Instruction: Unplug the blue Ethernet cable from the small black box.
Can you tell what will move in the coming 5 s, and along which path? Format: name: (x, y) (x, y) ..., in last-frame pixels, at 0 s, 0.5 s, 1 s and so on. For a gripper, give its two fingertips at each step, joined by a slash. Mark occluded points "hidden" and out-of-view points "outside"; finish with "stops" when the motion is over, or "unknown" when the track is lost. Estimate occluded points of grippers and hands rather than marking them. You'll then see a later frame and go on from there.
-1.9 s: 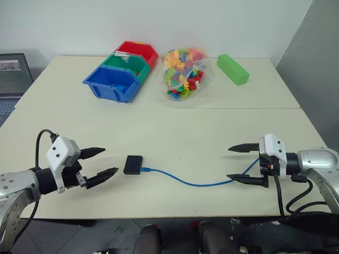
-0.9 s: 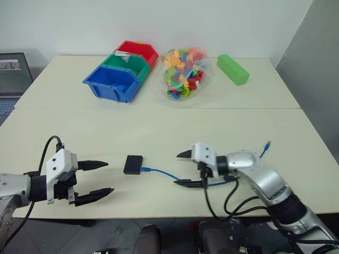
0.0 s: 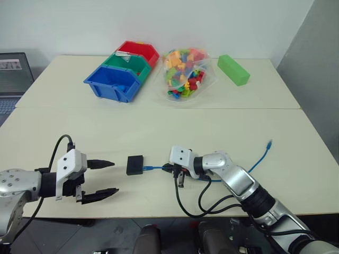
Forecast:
small black box: (135, 165) (163, 158) (190, 151) (183, 149) (173, 145) (165, 143) (163, 143) (161, 143) (161, 144) stops
blue Ethernet cable: (212, 170) (232, 166) (253, 162) (248, 158) (242, 153) (236, 149) (235, 149) (233, 149) (232, 152) (232, 155) (231, 157)
left gripper: (115, 164)/(119, 189) (124, 162)/(127, 187) (133, 160)/(135, 184) (143, 156)/(143, 170) (156, 151)/(152, 152) (168, 145)/(163, 138) (167, 144)/(164, 140) (166, 144)/(165, 141) (165, 146)/(165, 143) stops
right gripper: (162, 167)/(162, 169) (183, 162)/(181, 168) (203, 157)/(201, 167) (195, 152)/(193, 161) (185, 147)/(185, 154) (177, 143)/(178, 148) (175, 143)/(176, 151) (173, 142)/(174, 157) (172, 147)/(174, 153) (171, 152)/(174, 148) (172, 153)/(174, 148)

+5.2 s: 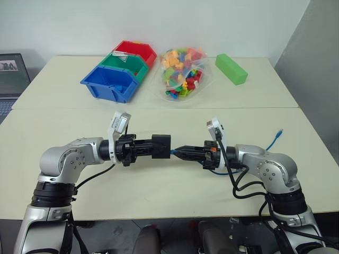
small black box: (161, 147) (161, 147) (162, 147) (156, 143) (158, 148) (158, 149) (157, 148) (156, 148) (149, 146) (146, 136) (145, 121)
blue Ethernet cable: (230, 158) (230, 158) (231, 159) (228, 155) (229, 159) (229, 159) (228, 159) (229, 160) (232, 163) (239, 161) (250, 156)
left gripper: (165, 148)/(165, 145) (165, 148)/(165, 145) (165, 149)/(165, 146) (159, 145)/(159, 142) (162, 150)/(162, 147) (161, 150)/(161, 147) (161, 150)/(161, 147) (160, 150)/(160, 147) (153, 148)/(153, 144) (150, 137)/(151, 135) (147, 121)/(149, 120)
right gripper: (173, 153)/(174, 150) (173, 153)/(174, 150) (175, 154)/(176, 151) (177, 155)/(180, 147) (172, 153)/(175, 146) (166, 156)/(169, 150) (166, 157)/(168, 152) (170, 156)/(172, 153) (180, 156)/(182, 153) (189, 145)/(188, 147) (201, 126)/(194, 136)

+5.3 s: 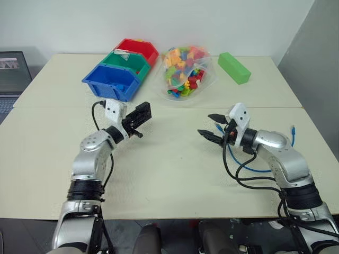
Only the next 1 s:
small black box: (144, 112) (133, 120) (133, 122)
left gripper: (145, 111)/(148, 112) (132, 117)/(141, 122) (102, 126)/(119, 135)
right gripper: (208, 115)/(198, 130) (198, 124)/(189, 141) (209, 128)/(202, 145)

